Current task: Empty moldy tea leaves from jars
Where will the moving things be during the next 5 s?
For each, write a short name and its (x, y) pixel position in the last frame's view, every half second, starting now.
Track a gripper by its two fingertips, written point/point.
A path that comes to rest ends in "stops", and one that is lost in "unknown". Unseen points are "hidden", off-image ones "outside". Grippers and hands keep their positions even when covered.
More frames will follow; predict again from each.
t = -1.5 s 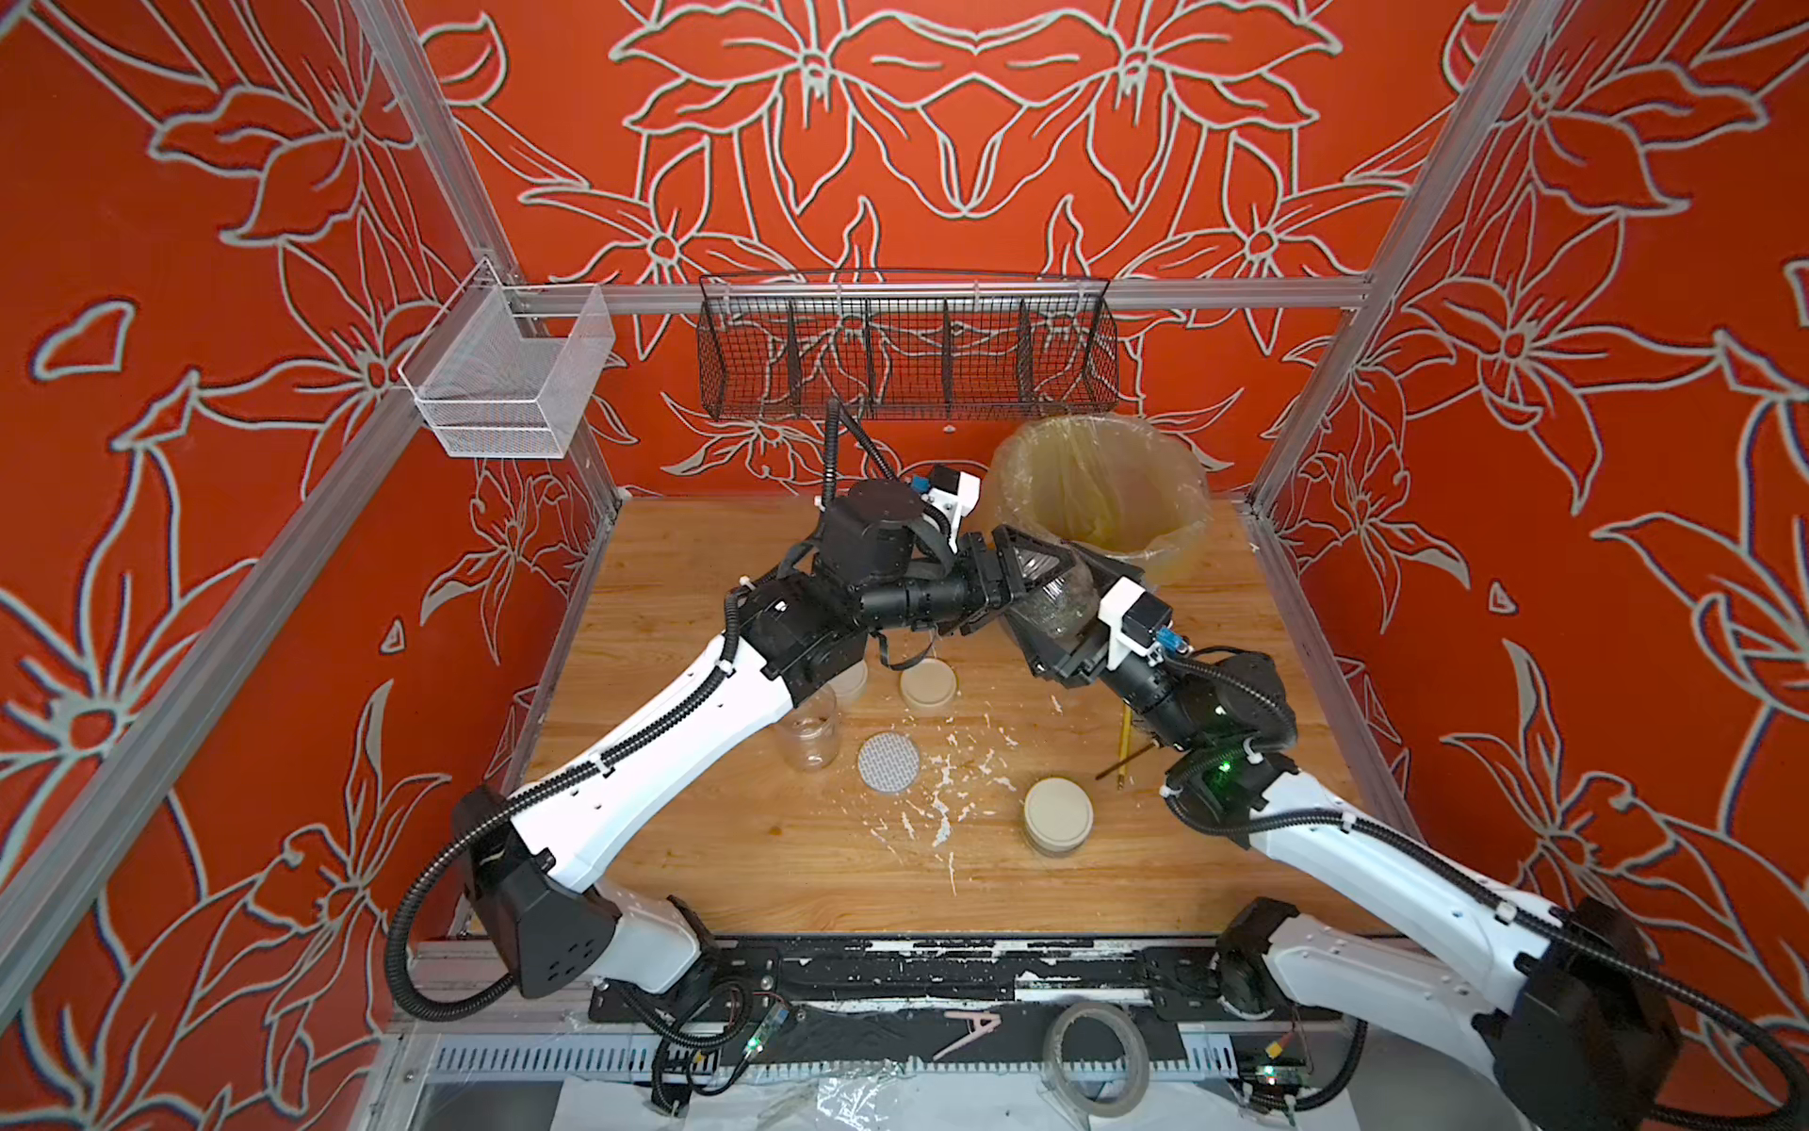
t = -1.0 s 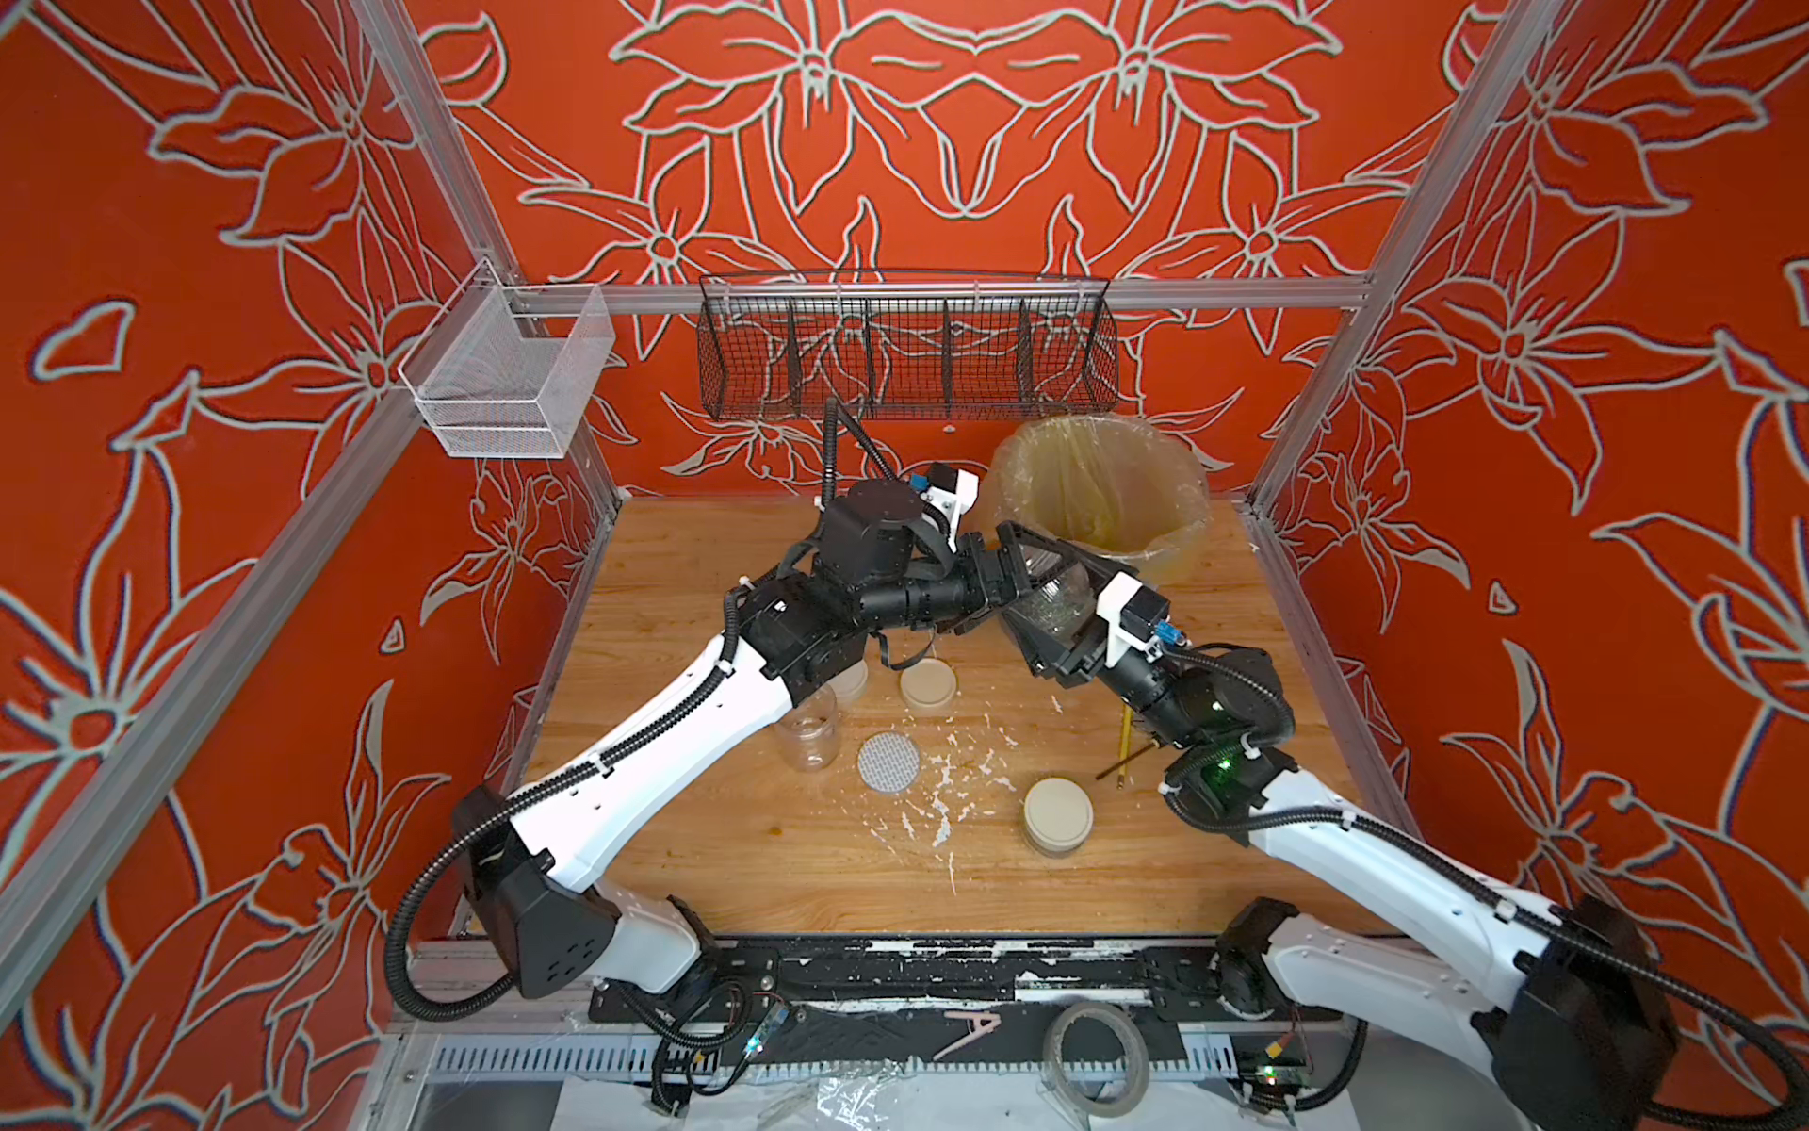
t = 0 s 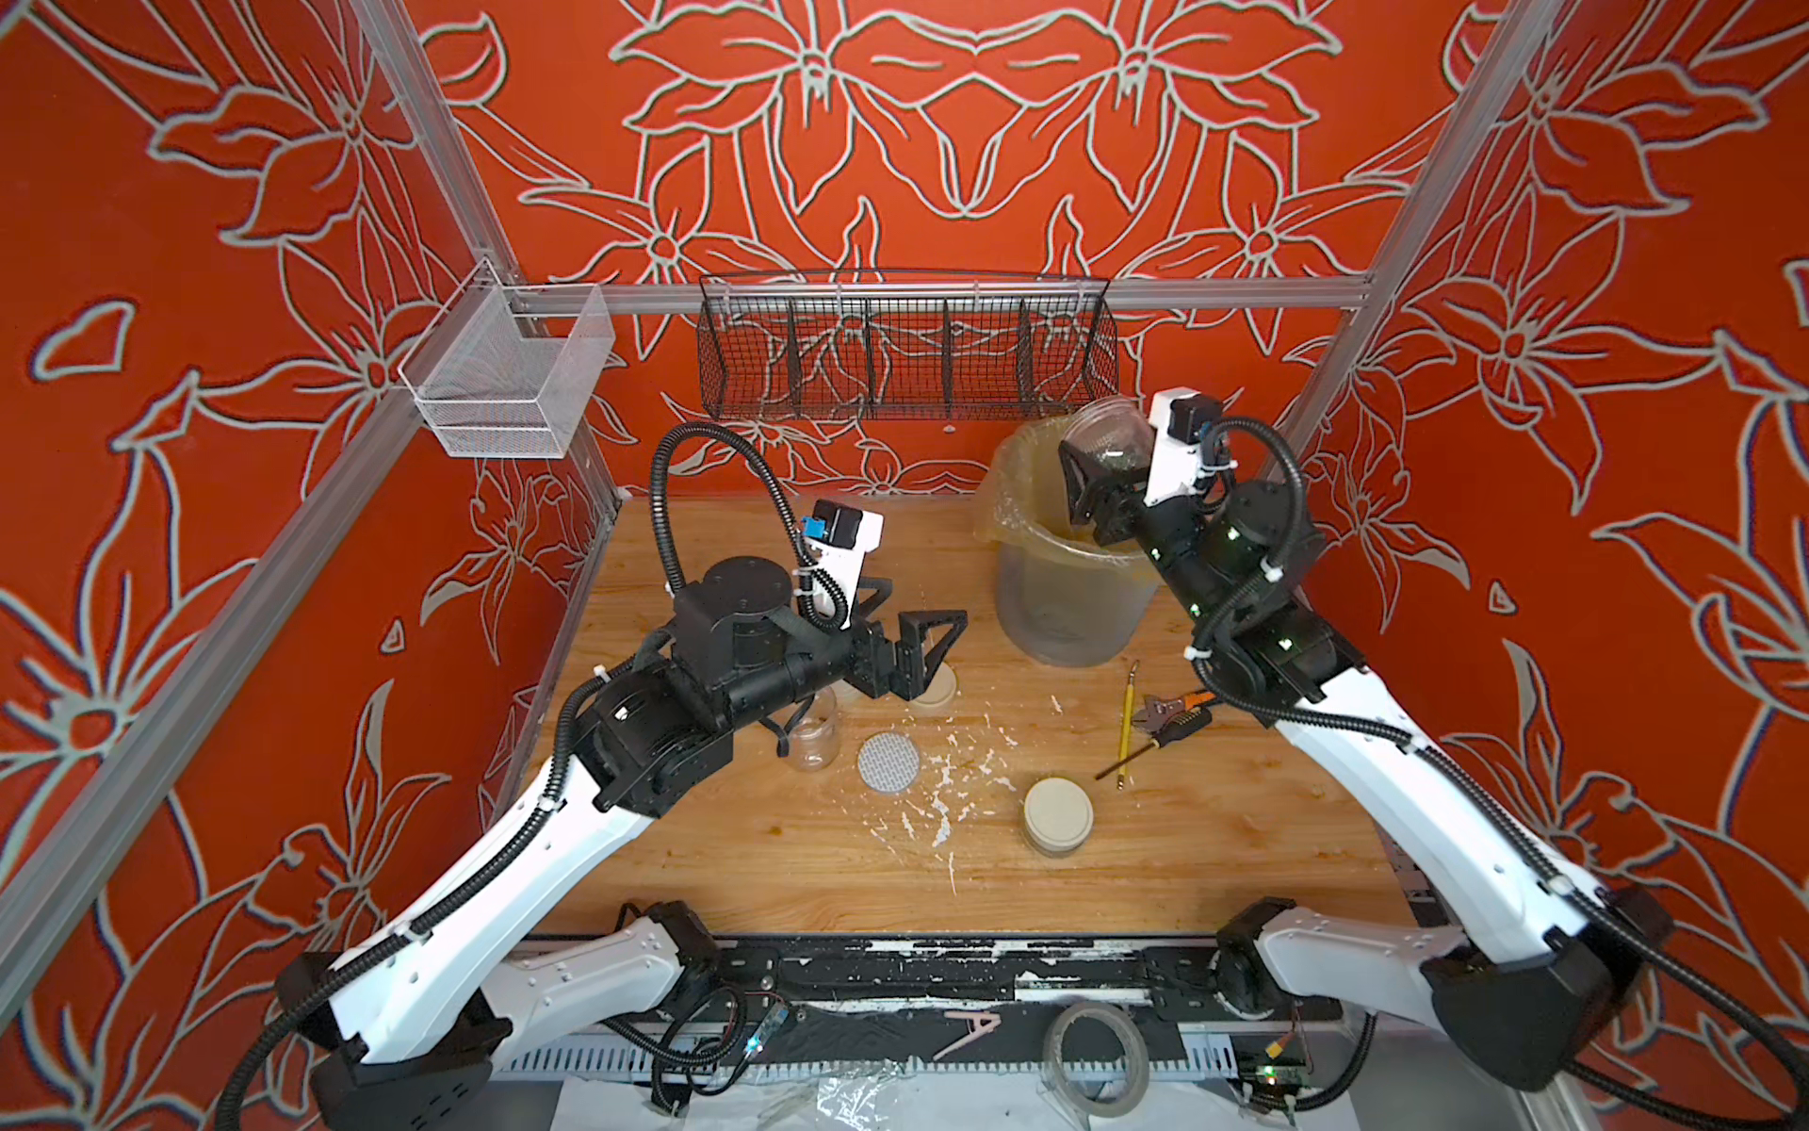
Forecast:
open clear jar: (1111, 452) (1105, 462) (1100, 471) (1094, 481) (1091, 484) (1098, 485) (1104, 487) (1111, 489) (1107, 478) (1090, 488) (1084, 495)
robot's right gripper: (1066, 443)/(1135, 428) (1075, 431)/(1140, 431) (1064, 459)/(1126, 458) (1059, 467)/(1121, 465) (1056, 472)/(1116, 469) (1070, 455)/(1133, 453) (1057, 496)/(1117, 491) (1074, 479)/(1138, 479) (1086, 462)/(1151, 463) (1056, 492)/(1118, 486) (1065, 499)/(1128, 481)

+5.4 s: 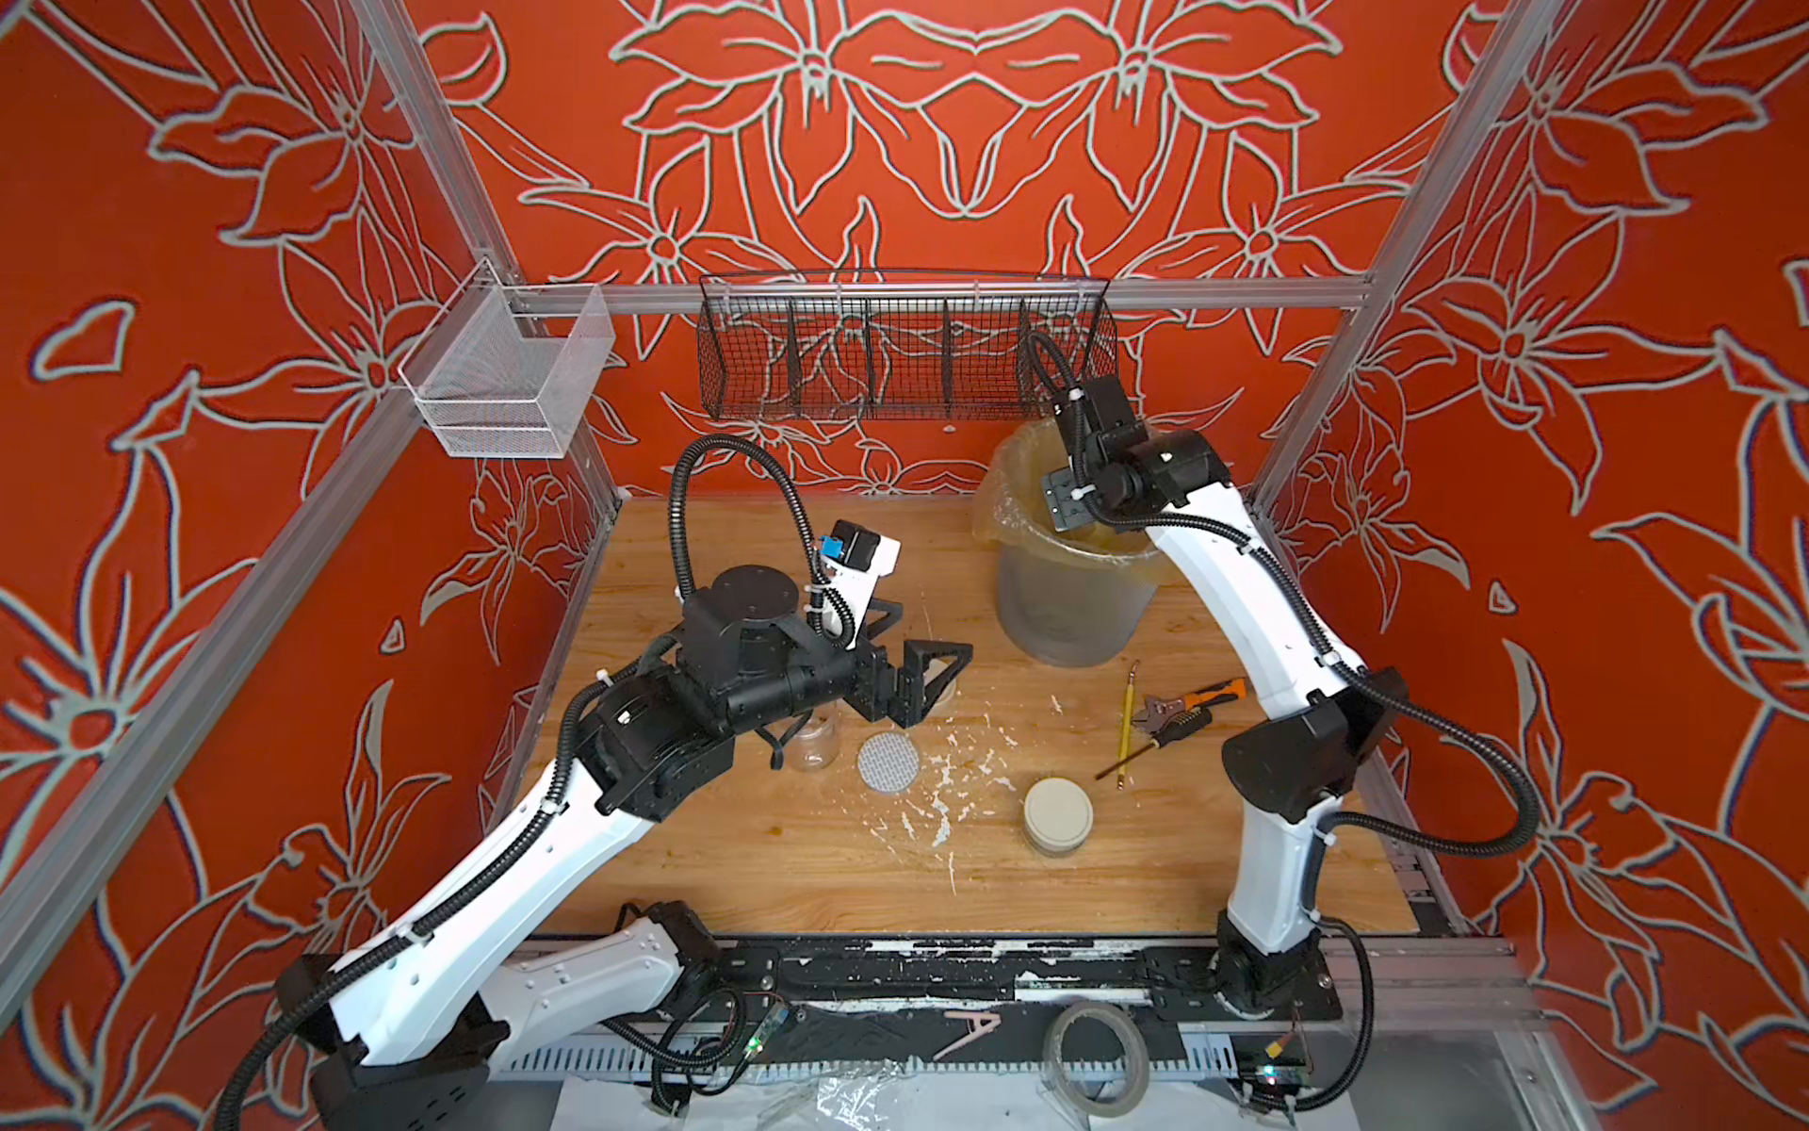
robot's right gripper: (1065, 497)/(1129, 475) (1053, 483)/(1116, 484) (1066, 471)/(1120, 504) (1086, 465)/(1121, 519) (1086, 469)/(1108, 530) (1090, 421)/(1120, 477) (1067, 479)/(1129, 470) (1074, 511)/(1117, 463) (1073, 483)/(1131, 452) (1050, 475)/(1102, 495) (1070, 449)/(1103, 500)

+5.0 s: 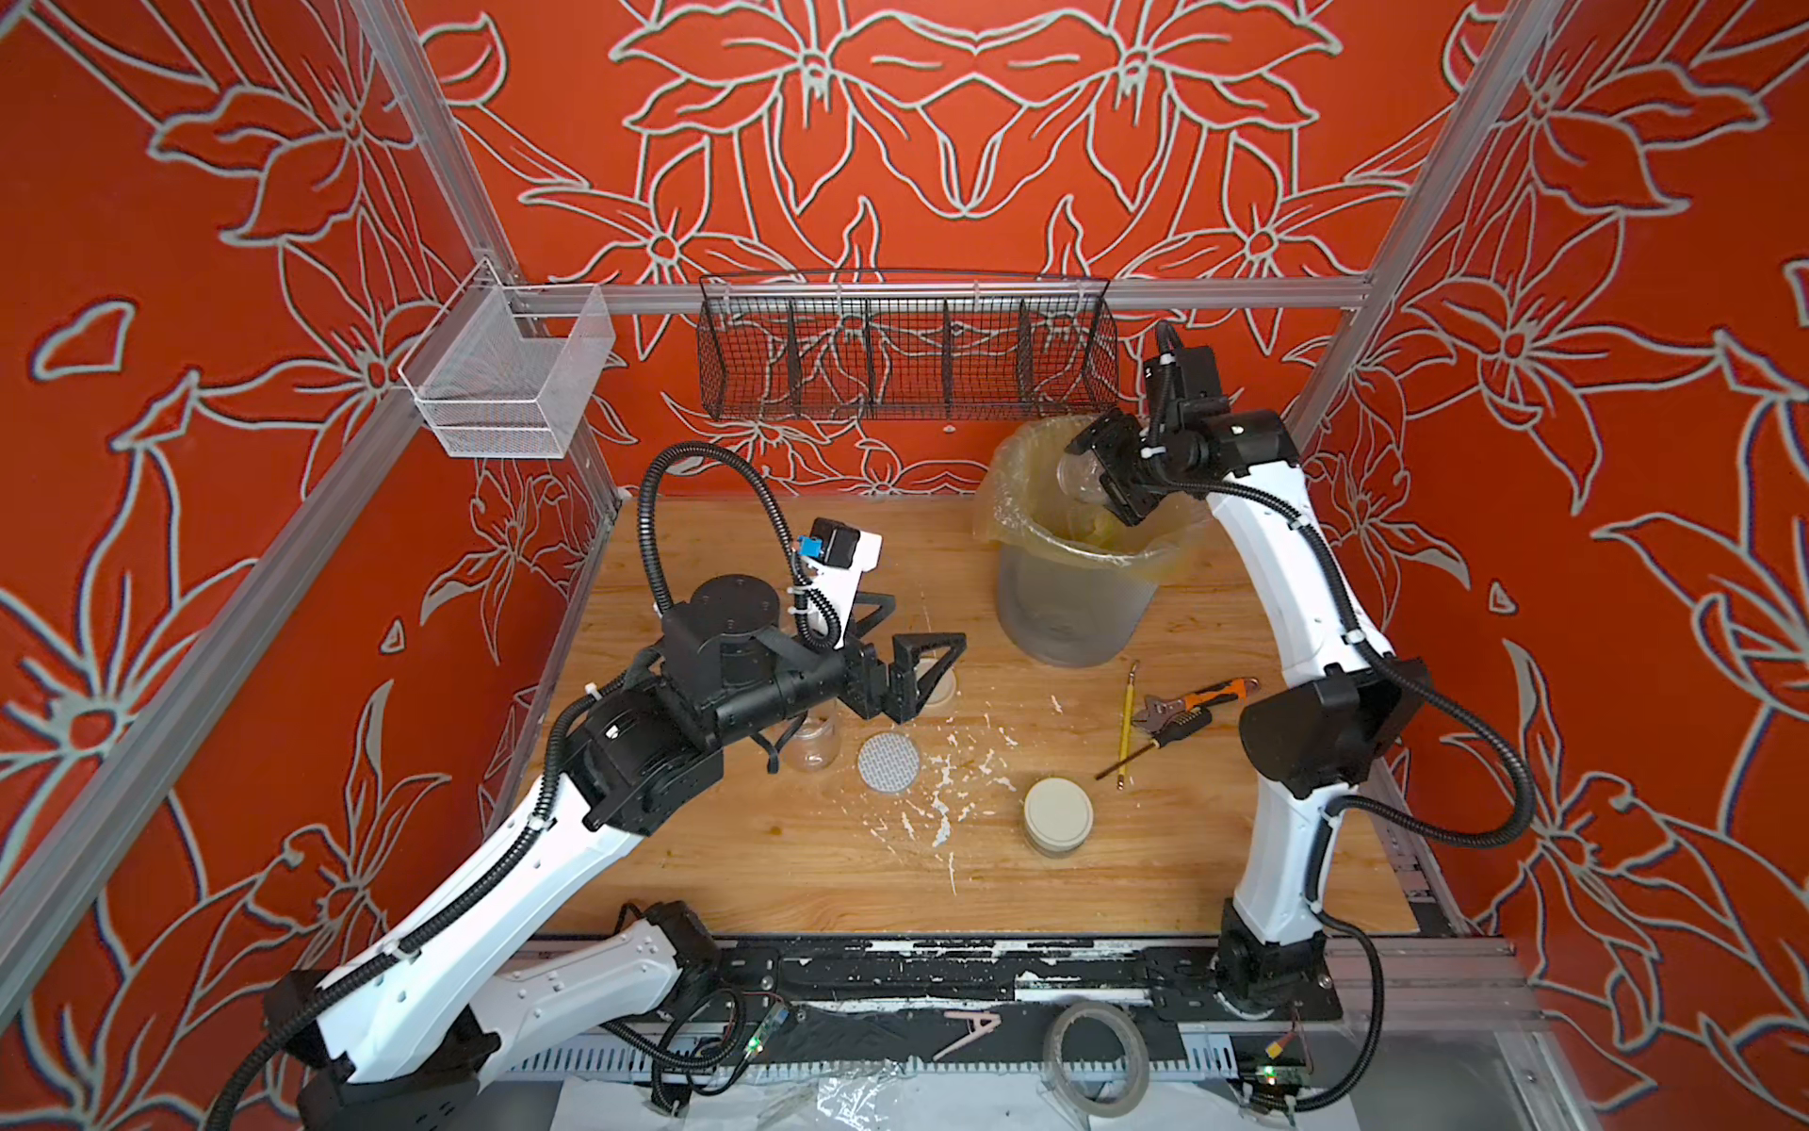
open clear jar: (1091, 475) (1085, 450) (1114, 475) (1121, 470) (1128, 472) (1114, 495) (1101, 512) (1090, 521) (1051, 522) (978, 543) (953, 585)
robot's left gripper: (898, 603)/(964, 641) (912, 586)/(981, 599) (937, 579)/(1002, 571) (971, 545)/(1029, 522) (1013, 484)/(1064, 447) (1069, 477)/(1111, 440) (1084, 482)/(1117, 447) (1076, 489)/(1111, 460) (1031, 491)/(1076, 475) (963, 506)/(1029, 512) (909, 565)/(970, 577)
robot's right gripper: (1070, 449)/(1103, 500) (1055, 431)/(1098, 466) (1080, 482)/(1140, 490) (1083, 441)/(1134, 450) (1091, 467)/(1120, 461) (1083, 483)/(1099, 462) (1057, 508)/(1071, 480) (1050, 515)/(1065, 487) (1054, 525)/(1074, 494) (1100, 538)/(1137, 517) (1093, 569)/(1134, 558)

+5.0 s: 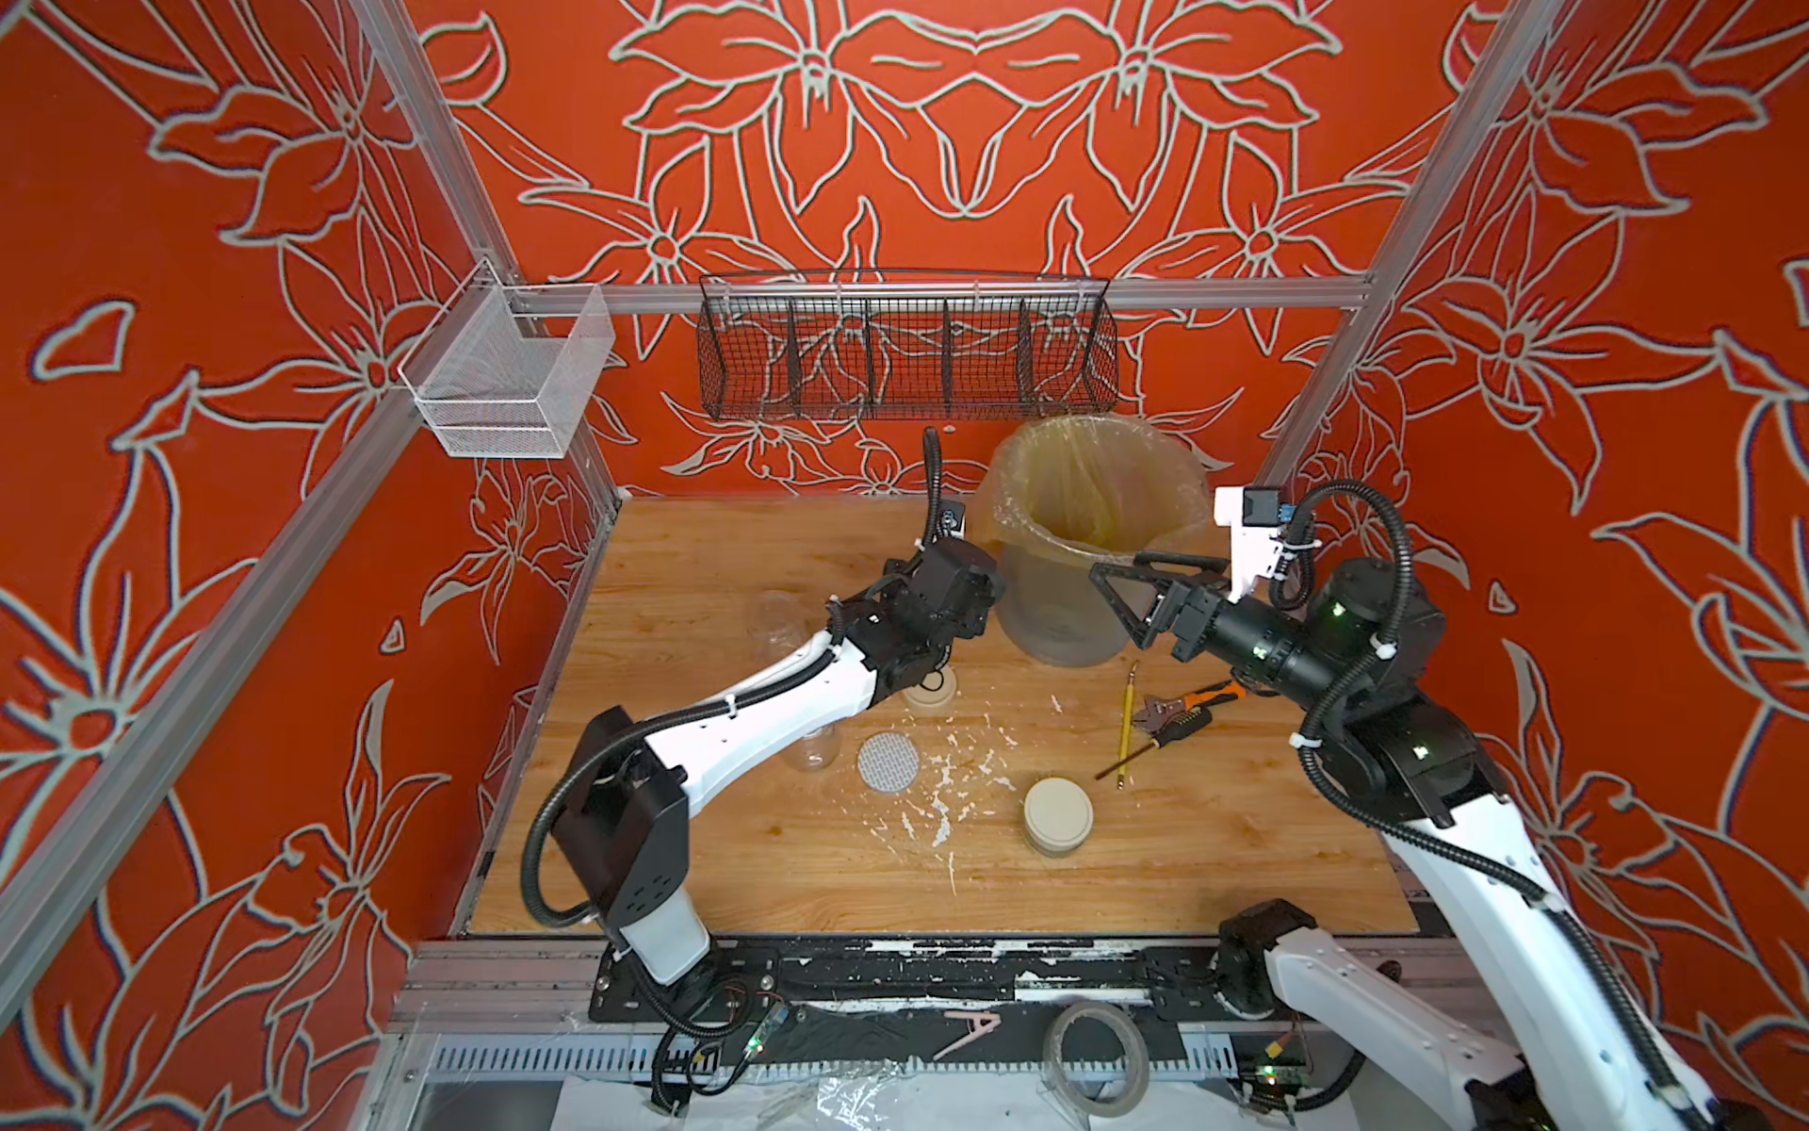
open clear jar: (953, 585) (902, 585) (887, 602) (887, 602) (887, 602) (887, 602) hidden hidden (887, 602) stops
clear jar of tea leaves: (1054, 820) (1054, 820) (1054, 820) (1054, 820) (1054, 820) (1054, 820) (1054, 820) hidden hidden hidden (1026, 724)
beige jar lid: (1057, 811) (1057, 811) (1057, 811) (1057, 811) (1057, 811) (1057, 811) (1057, 811) hidden hidden hidden (1020, 732)
robot's left gripper: (909, 565)/(970, 577) (864, 572)/(917, 569) (860, 585)/(909, 578) (857, 585)/(905, 580) (853, 588)/(911, 582) (850, 556)/(915, 543) (966, 619)/(1038, 640) (1039, 770)/(1101, 838) (1024, 792)/(1084, 852) (1028, 791)/(1084, 841) (1017, 790)/(1069, 831)
robot's right gripper: (1093, 569)/(1134, 558) (1090, 584)/(1132, 575) (1092, 588)/(1134, 580) (1094, 588)/(1135, 582) (1098, 591)/(1138, 585) (1099, 593)/(1142, 592) (1106, 635)/(1162, 646) (1179, 724)/(1247, 749) (1161, 731)/(1226, 758) (1152, 725)/(1217, 751) (1147, 715)/(1210, 739)

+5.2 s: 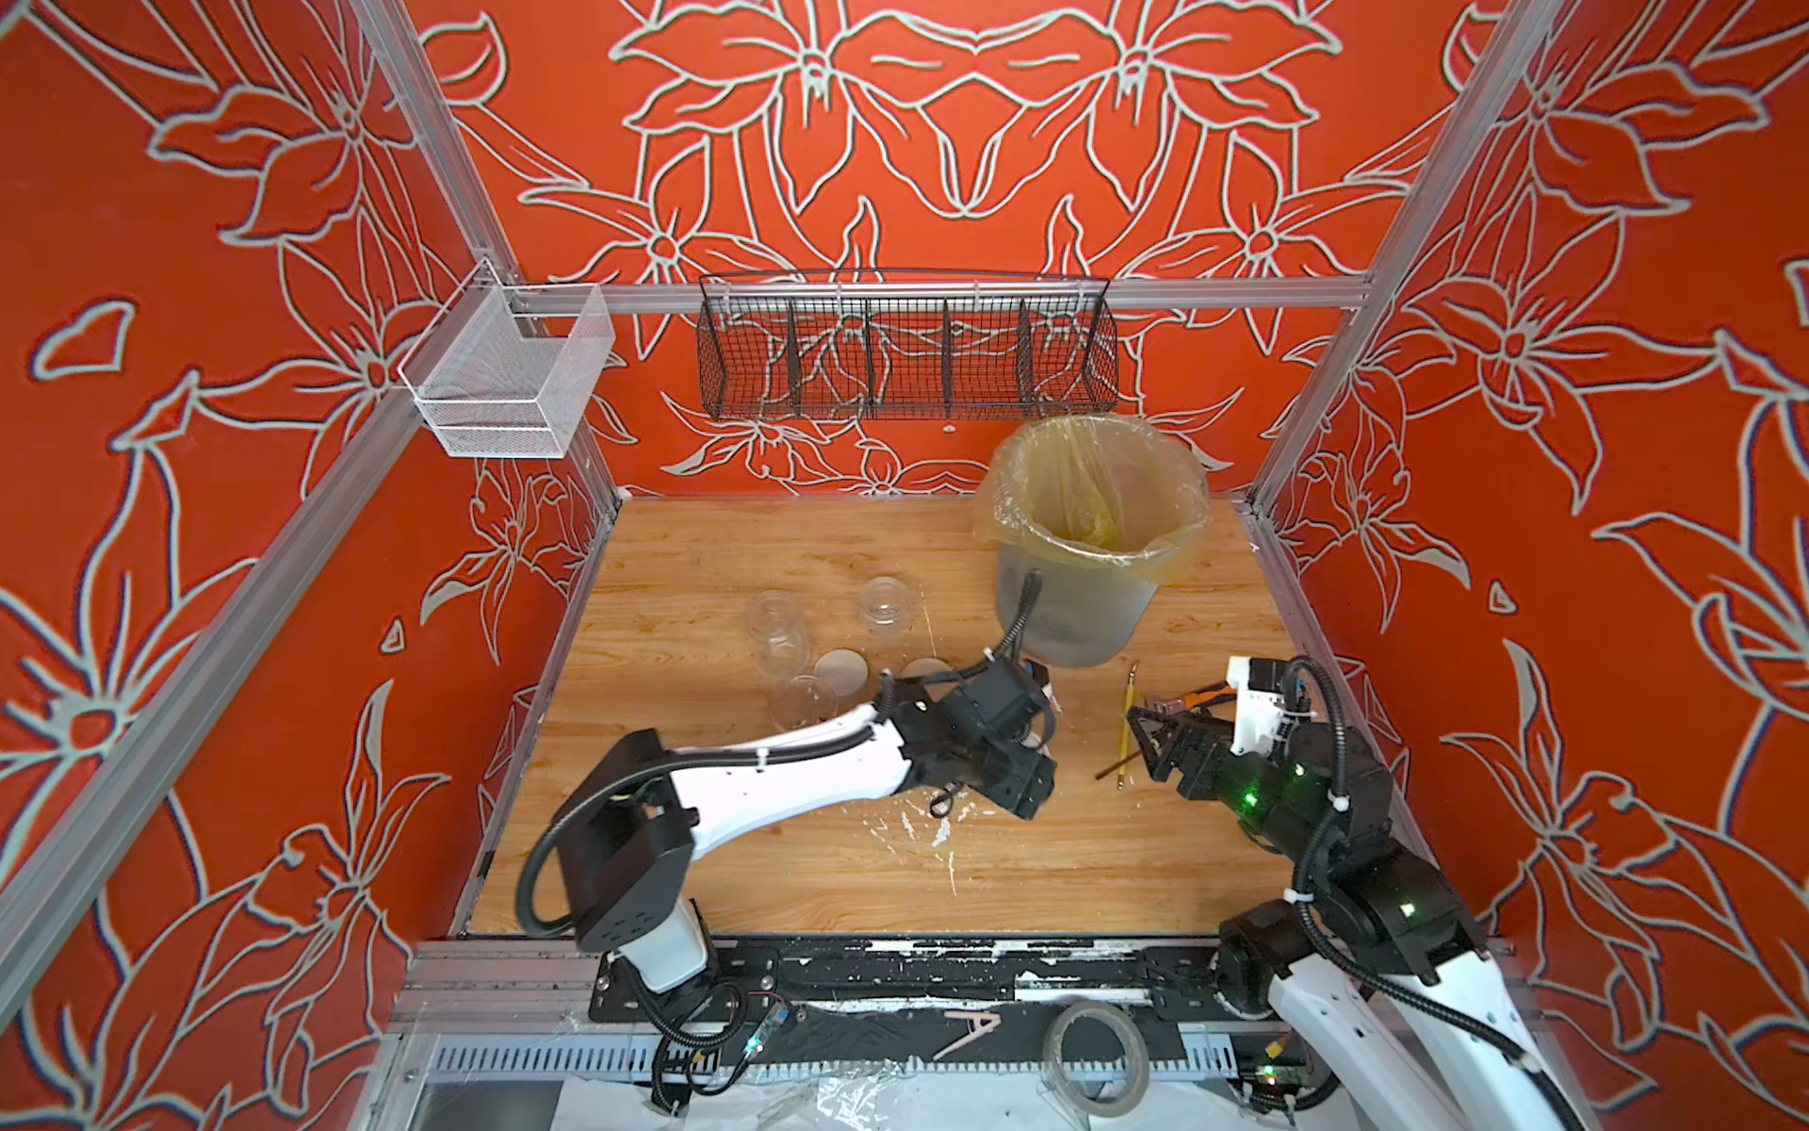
clear jar of tea leaves: (1026, 724) (991, 676) (1005, 684) stops
beige jar lid: (1020, 732) (980, 669) (988, 673) (992, 671) (994, 665) (996, 666) (996, 670) (994, 671) (992, 672) (988, 666) (990, 656)
robot's left gripper: (993, 756)/(1048, 788) (960, 661)/(1012, 679) (974, 680)/(1021, 697) (975, 679)/(1023, 693) (961, 662)/(1025, 666) (939, 610)/(998, 660) (967, 629)/(1006, 689) (980, 640)/(1012, 692) (981, 653)/(1010, 697) (971, 655)/(1016, 667) (954, 648)/(1019, 641)
robot's right gripper: (1129, 711)/(1180, 718) (1028, 741)/(1058, 687) (983, 733)/(1005, 657) (975, 725)/(994, 660) (970, 713)/(999, 648) (979, 709)/(1010, 643) (979, 722)/(1005, 652) (976, 724)/(1002, 656) (974, 726)/(1000, 658) (975, 709)/(1007, 644) (974, 701)/(1009, 637)

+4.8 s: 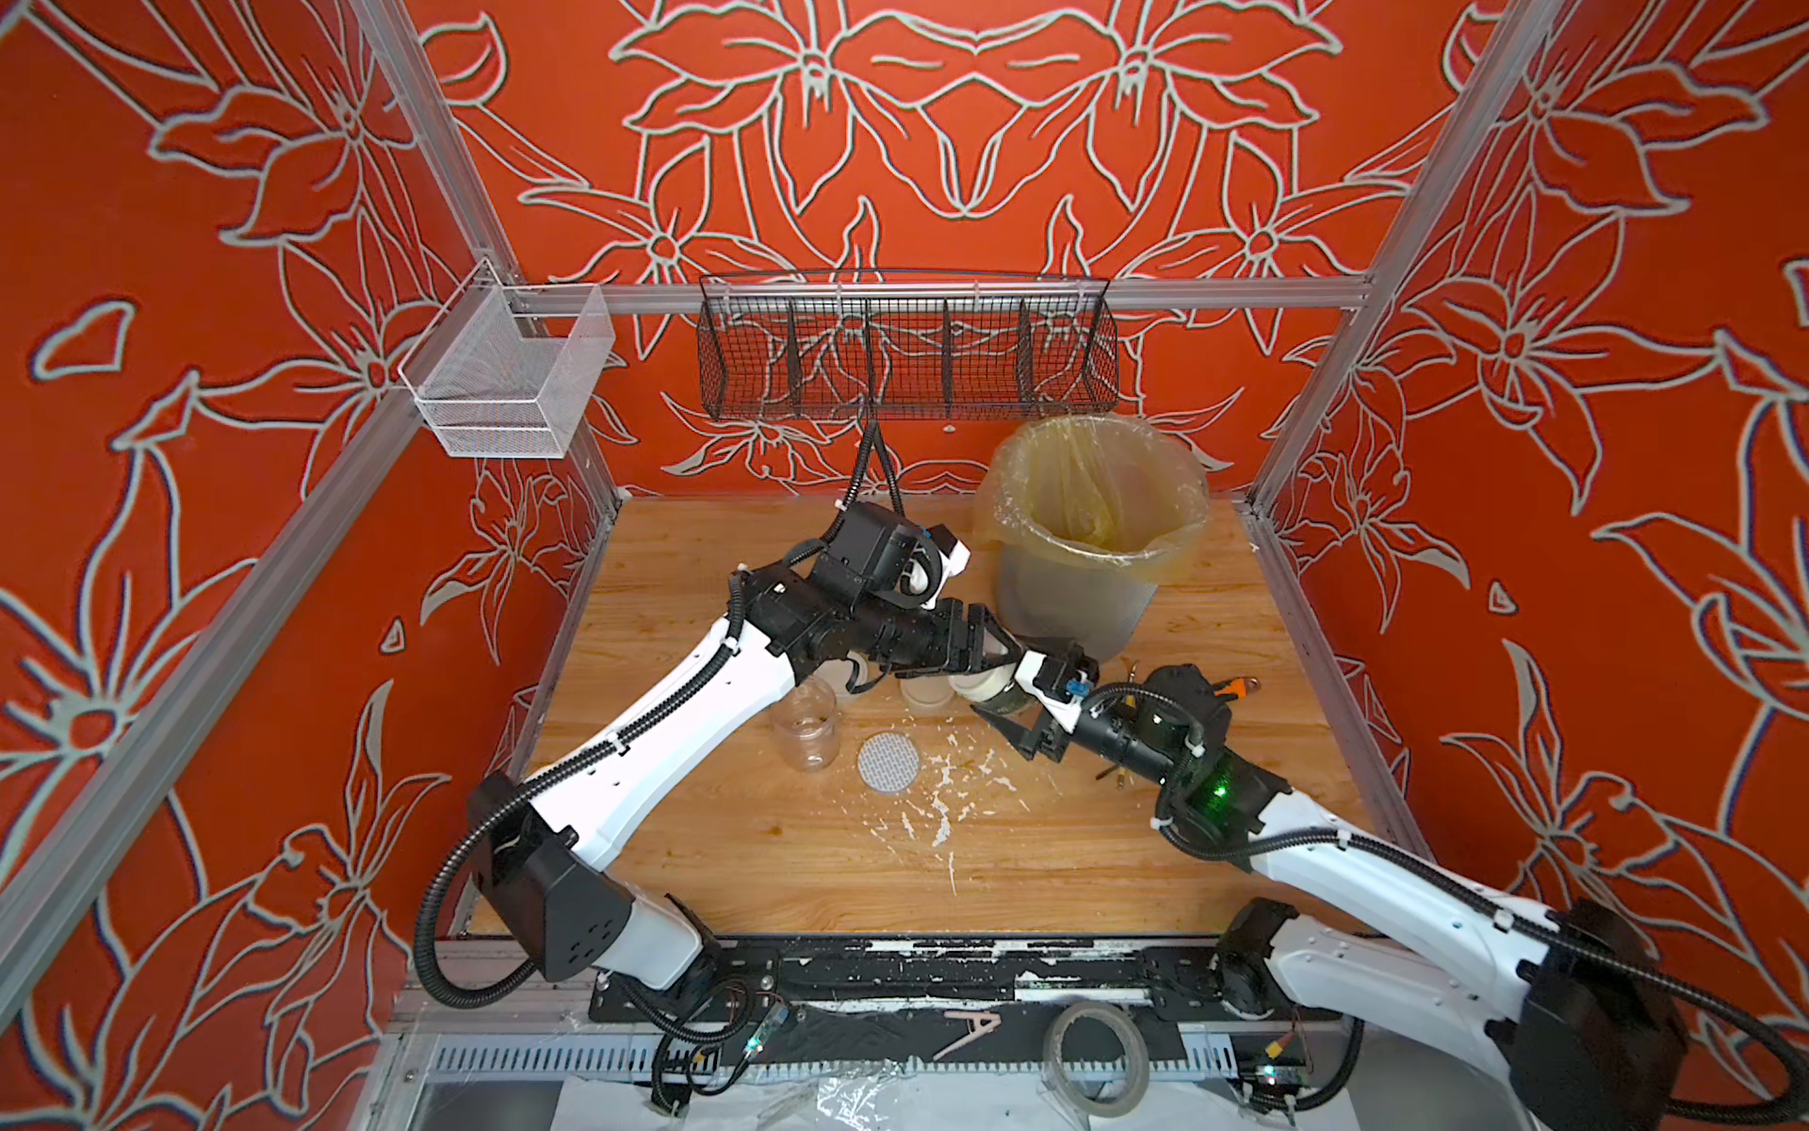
clear jar of tea leaves: (1003, 681) (1018, 667) (1024, 682) (1017, 696) (1015, 698) (1015, 696) (1013, 675) (1037, 649) (1107, 607) (1132, 606) (1127, 610)
robot's left gripper: (964, 661)/(1016, 656) (933, 607)/(998, 628) (951, 642)/(981, 725) (986, 656)/(1004, 746) (994, 653)/(1011, 727) (991, 659)/(1008, 728) (980, 637)/(1023, 675) (941, 627)/(999, 626) (908, 705)/(968, 722) (932, 753)/(988, 774) (937, 753)/(990, 774)
robot's right gripper: (974, 703)/(1008, 639) (985, 695)/(1023, 630) (992, 726)/(1021, 652) (989, 742)/(1011, 664) (987, 745)/(1007, 668) (986, 745)/(1007, 668) (991, 711)/(1024, 640) (991, 680)/(1035, 619) (1069, 600)/(1138, 580) (1093, 588)/(1161, 584) (1085, 597)/(1152, 590)

